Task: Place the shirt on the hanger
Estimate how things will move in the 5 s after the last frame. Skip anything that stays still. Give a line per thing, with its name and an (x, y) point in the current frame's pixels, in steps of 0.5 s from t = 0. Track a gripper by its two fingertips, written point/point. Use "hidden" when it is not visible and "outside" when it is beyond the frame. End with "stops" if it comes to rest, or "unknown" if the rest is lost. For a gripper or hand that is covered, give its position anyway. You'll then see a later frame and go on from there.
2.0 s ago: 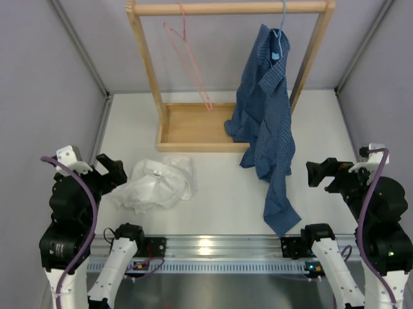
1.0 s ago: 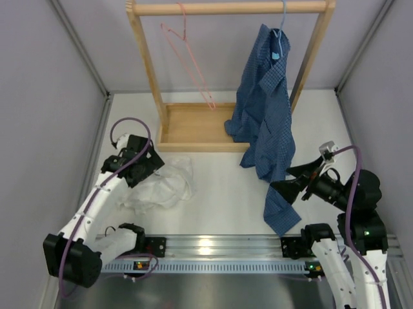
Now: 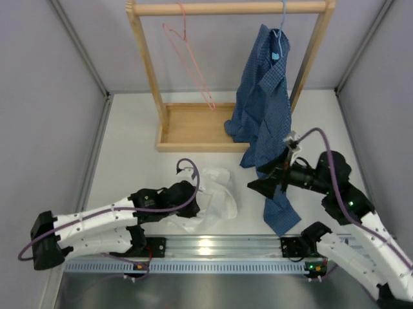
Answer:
white shirt: (199, 200) (197, 203) (200, 194) (218, 186) (235, 193) (239, 195) (238, 195) (233, 193) (205, 145) (216, 182) (215, 184)
robot's left gripper: (198, 208)/(198, 208) (194, 212)/(194, 212) (180, 202)/(198, 204) (179, 156)/(204, 162) (201, 172)/(217, 181) (215, 168)/(227, 181) (220, 171)/(229, 182) (222, 165)/(222, 165) (149, 101)/(149, 101) (196, 183)/(196, 183) (201, 179)/(201, 179)
robot's right gripper: (248, 183)/(256, 169) (217, 195)/(229, 185) (219, 179)/(220, 179) (244, 168)/(244, 168) (253, 178)/(254, 178) (254, 179)/(255, 178) (253, 182)/(254, 181) (249, 177)/(250, 176) (231, 101)/(232, 100) (255, 186)/(260, 184) (226, 188)/(242, 172)

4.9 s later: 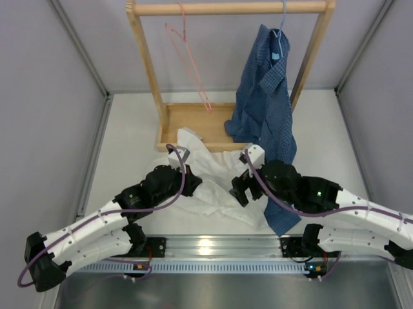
white shirt: (215, 184) (215, 184) (215, 184) (215, 184) (215, 184) (215, 184) (215, 184) (215, 184) (214, 184) (211, 180) (206, 180)
pink wire hanger: (189, 58) (190, 58) (189, 58) (190, 58) (190, 58) (191, 56) (188, 53) (193, 50) (207, 56) (254, 134) (255, 166)
robot's left gripper: (201, 180)/(201, 180) (203, 176)/(203, 176) (211, 182)/(211, 182) (208, 180)/(208, 180) (205, 179)/(205, 179) (205, 185)/(205, 185) (205, 185)/(205, 185) (204, 185)/(204, 185) (199, 182)/(199, 182) (199, 157)/(199, 157) (201, 145)/(201, 145)
robot's right gripper: (231, 191)/(247, 174) (223, 176)/(223, 176) (223, 175)/(224, 174) (218, 146)/(234, 132) (197, 93)/(211, 84) (199, 87)/(205, 84) (200, 88)/(200, 87) (203, 84)/(203, 84) (216, 80)/(216, 79) (280, 175)/(280, 175) (279, 206)/(279, 205)

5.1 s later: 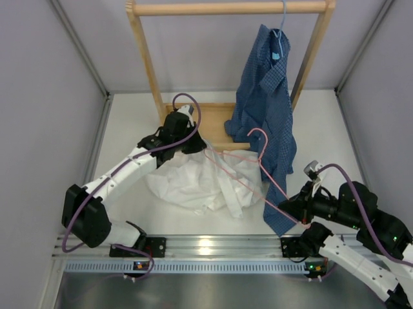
white shirt: (205, 180) (205, 179) (206, 179) (205, 175) (202, 170) (200, 165) (209, 156) (206, 169) (208, 185) (207, 190) (205, 193)
pink wire hanger: (255, 175) (257, 168) (254, 163) (238, 161) (228, 147) (223, 144) (238, 137) (239, 155) (239, 179) (237, 187) (232, 191)
robot's left gripper: (205, 146)/(205, 146) (210, 148)/(210, 148) (222, 150)/(222, 150) (231, 163)/(231, 163) (211, 146)/(211, 146) (231, 158)/(231, 158) (214, 132)/(233, 156) (233, 132)/(239, 169) (250, 167)/(247, 194) (248, 176)/(245, 195) (244, 193)/(243, 193)
robot's right gripper: (278, 204)/(279, 204) (279, 190)/(279, 190) (272, 194)/(272, 194) (252, 188)/(252, 187) (245, 177)/(245, 176) (239, 173)/(239, 173) (246, 171)/(247, 171) (253, 188)/(253, 188) (255, 206)/(255, 205) (255, 212)/(255, 211) (252, 212)/(252, 211)

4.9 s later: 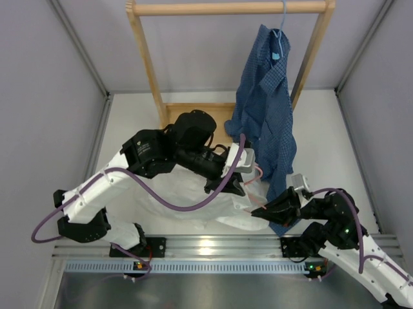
white shirt: (205, 193) (203, 193) (195, 188) (194, 187) (194, 185) (193, 185) (194, 184) (198, 180) (201, 177) (199, 177) (207, 198)
pink wire hanger: (232, 190) (225, 192) (207, 176) (205, 172) (205, 167) (206, 168) (202, 168) (198, 160) (202, 144) (202, 150) (216, 188)
robot's left gripper: (245, 193)/(244, 194) (231, 186)/(230, 187) (213, 166)/(213, 167) (211, 160)/(212, 161) (213, 154)/(214, 155) (215, 155)/(216, 156) (204, 163)/(204, 165) (193, 148)/(194, 149) (207, 131)/(208, 131) (202, 140)/(203, 141) (222, 189)/(222, 190)
robot's right gripper: (252, 212)/(252, 211) (256, 208)/(262, 182) (250, 195)/(256, 191) (240, 190)/(242, 188) (239, 186)/(243, 183) (241, 172)/(241, 172) (251, 150)/(251, 150) (252, 136)/(252, 136) (227, 176)/(228, 176) (253, 187)/(259, 180) (234, 187)/(237, 174)

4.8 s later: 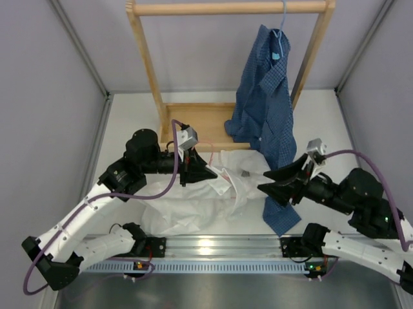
white shirt: (205, 192) (211, 205) (217, 209) (217, 200) (220, 198) (228, 201) (229, 199) (226, 192) (222, 193) (223, 196) (224, 201)
pink wire hanger: (213, 180) (220, 197) (231, 202) (236, 186) (244, 181) (256, 187) (264, 188) (264, 180) (259, 179) (254, 180) (251, 185)
robot's left gripper: (217, 174)/(217, 175) (228, 199)/(228, 200) (228, 178)/(228, 201) (156, 154)/(177, 161) (167, 165)/(187, 171) (178, 158)/(185, 160) (182, 153)/(182, 153) (144, 145)/(144, 145) (131, 146)/(132, 145) (139, 125)/(161, 127) (215, 141)/(217, 166)
robot's right gripper: (258, 185)/(263, 174) (219, 184)/(220, 175) (221, 174)/(221, 173) (242, 156)/(243, 155) (259, 158)/(259, 157) (271, 167)/(271, 167) (282, 169)/(282, 169) (290, 160)/(291, 160) (289, 161)/(290, 161) (262, 154)/(263, 154) (271, 164)/(271, 163)

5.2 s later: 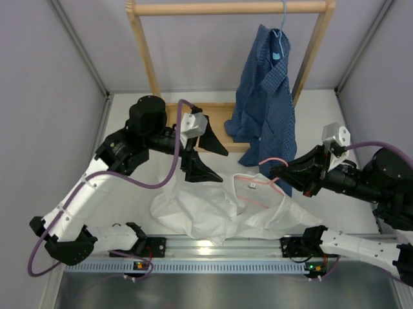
white shirt: (225, 205) (226, 207) (228, 209) (225, 210) (223, 209) (223, 196) (223, 171) (231, 112) (219, 123) (218, 120) (219, 118)
pink wire hanger: (251, 189) (251, 190) (251, 192) (244, 196) (244, 193) (244, 169) (242, 127) (255, 43) (220, 61) (218, 54) (216, 52)
robot's left gripper: (228, 155)/(223, 179) (239, 179)/(236, 189) (238, 185)/(237, 186) (228, 190)/(228, 191) (229, 191)/(229, 192) (228, 165)/(228, 188) (120, 127)/(147, 132) (130, 158)/(156, 163) (110, 158)/(137, 153) (104, 161)/(129, 150) (110, 160)/(134, 151)
robot's right gripper: (270, 170)/(270, 169) (270, 172)/(270, 171) (261, 168)/(261, 167) (291, 201)/(294, 186) (264, 218)/(264, 206) (263, 194)/(263, 193) (255, 151)/(256, 150) (265, 65)/(266, 64) (209, 107)/(210, 107) (216, 68)/(217, 68) (213, 63)/(214, 63)

